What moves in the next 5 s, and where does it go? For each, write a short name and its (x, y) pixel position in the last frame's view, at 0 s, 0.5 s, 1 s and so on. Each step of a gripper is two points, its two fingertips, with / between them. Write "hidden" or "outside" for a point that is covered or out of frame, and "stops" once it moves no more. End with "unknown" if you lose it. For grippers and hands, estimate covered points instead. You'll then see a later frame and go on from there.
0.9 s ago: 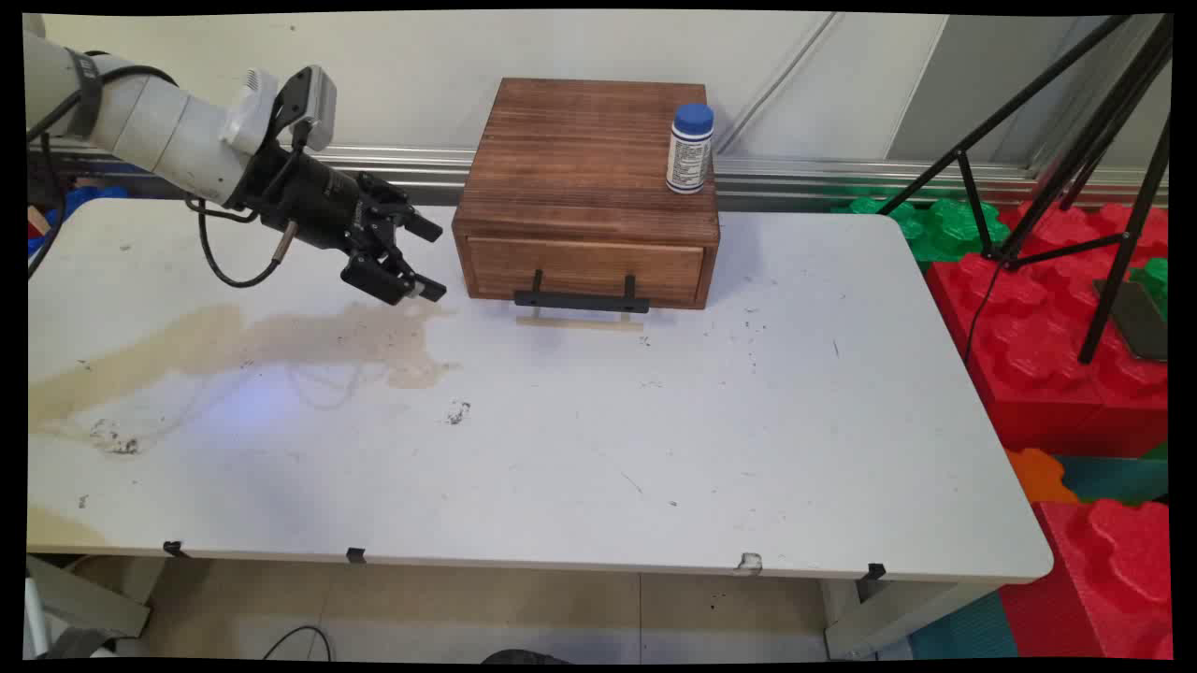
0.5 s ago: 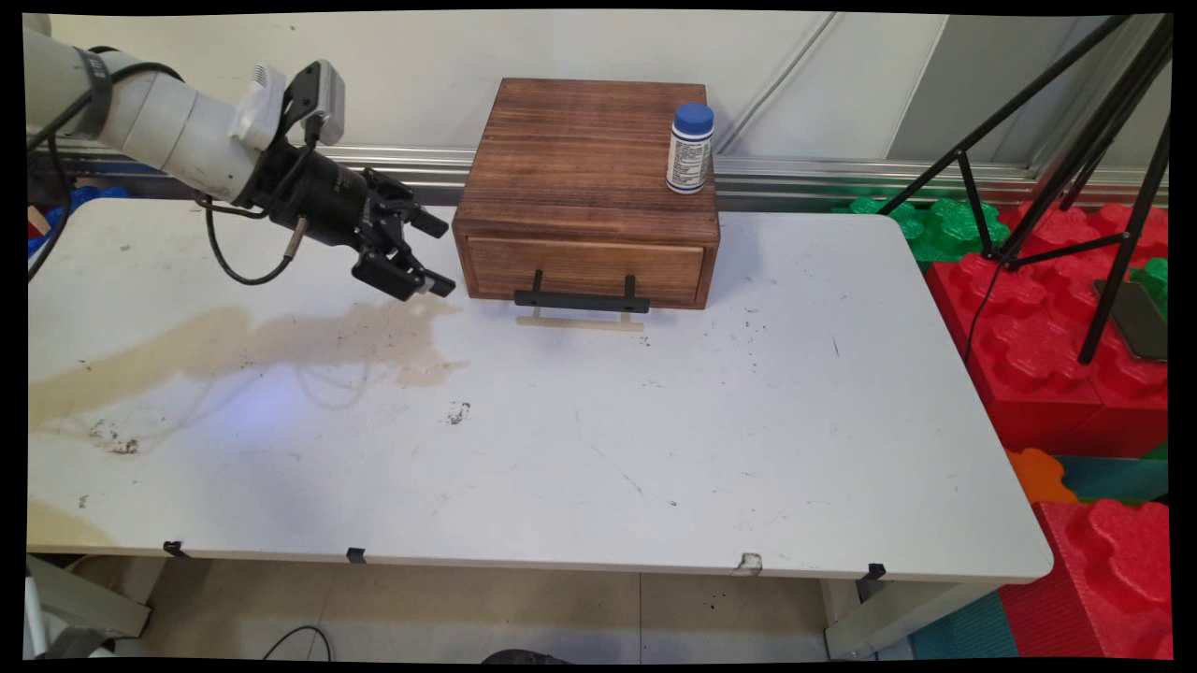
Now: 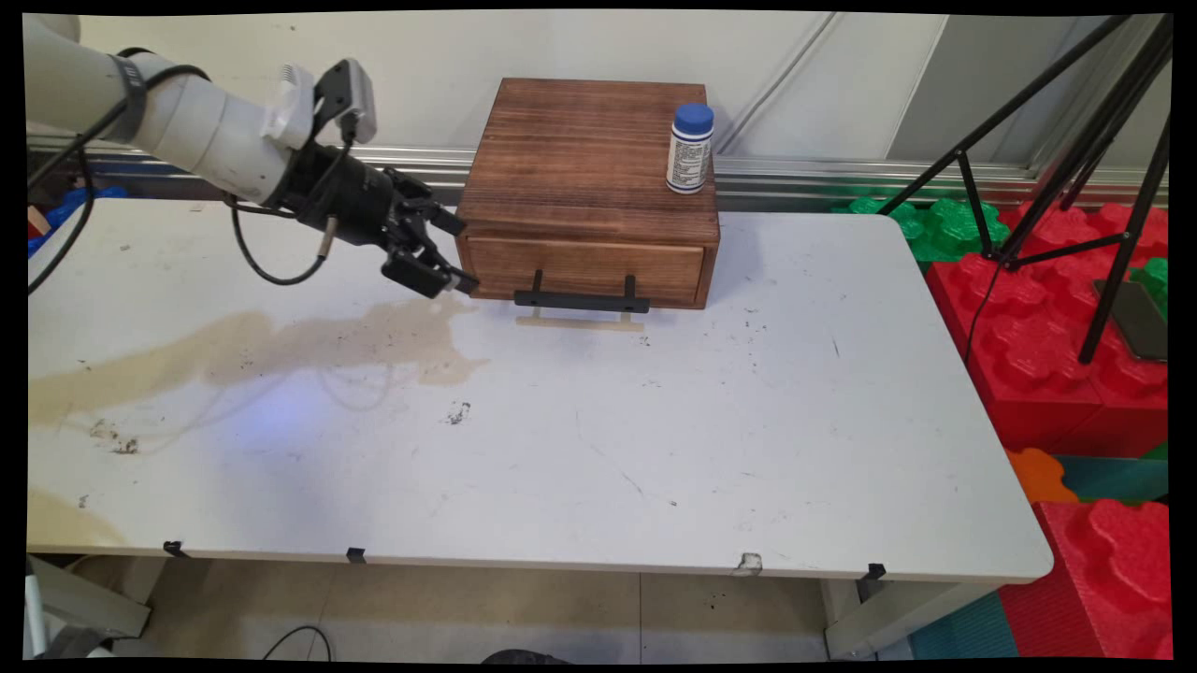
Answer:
wooden drawer with black handle: (589, 206) (589, 206) (589, 206) (589, 206) (589, 206) (589, 206) (589, 207) (589, 212) (588, 222) (587, 232) (586, 243)
black two-finger gripper: (464, 230)/(475, 286) (495, 230)/(512, 290) (529, 238)/(547, 297) (557, 248)/(577, 305) (578, 261)/(601, 316) (586, 275)/(611, 329) (583, 287)/(608, 341) (579, 302)/(604, 356) (574, 317)/(598, 375) (568, 332)/(594, 391) (564, 349)/(590, 408)

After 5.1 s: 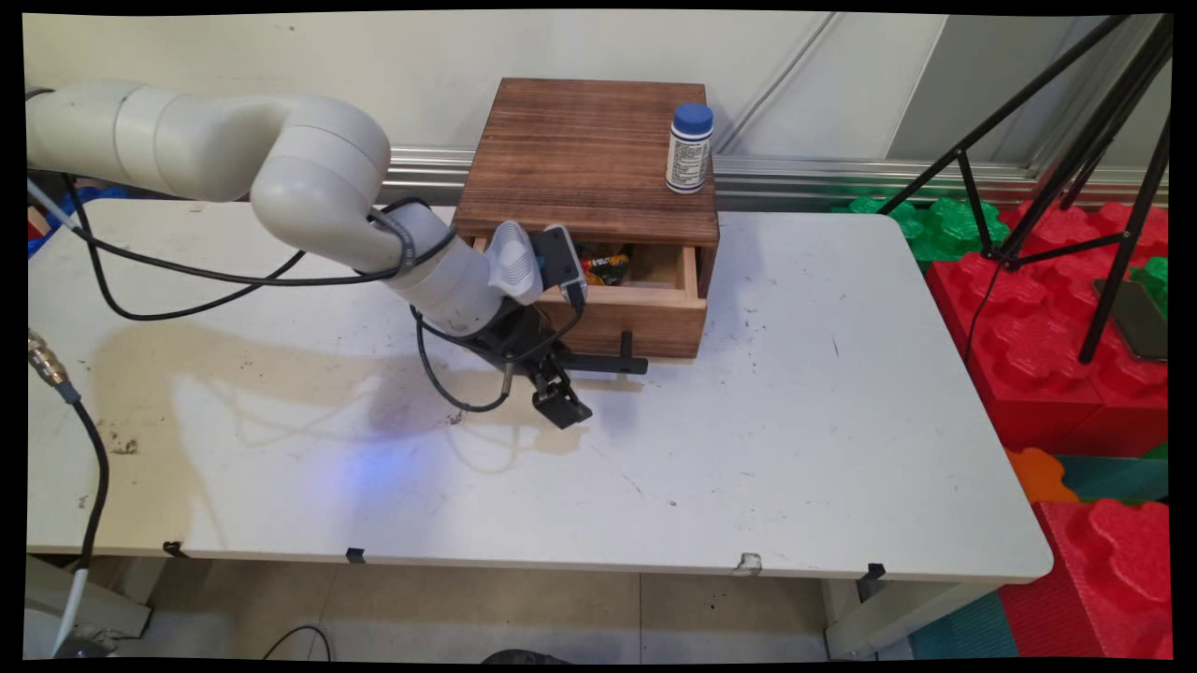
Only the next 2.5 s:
wooden drawer with black handle: (585, 247) (584, 260) (584, 273) (583, 289) (582, 307) (580, 322)
black two-finger gripper: (563, 353)/(589, 413) (555, 372)/(580, 435) (548, 391)/(570, 456) (542, 413)/(564, 482) (535, 437)/(554, 512) (530, 457)/(548, 535)

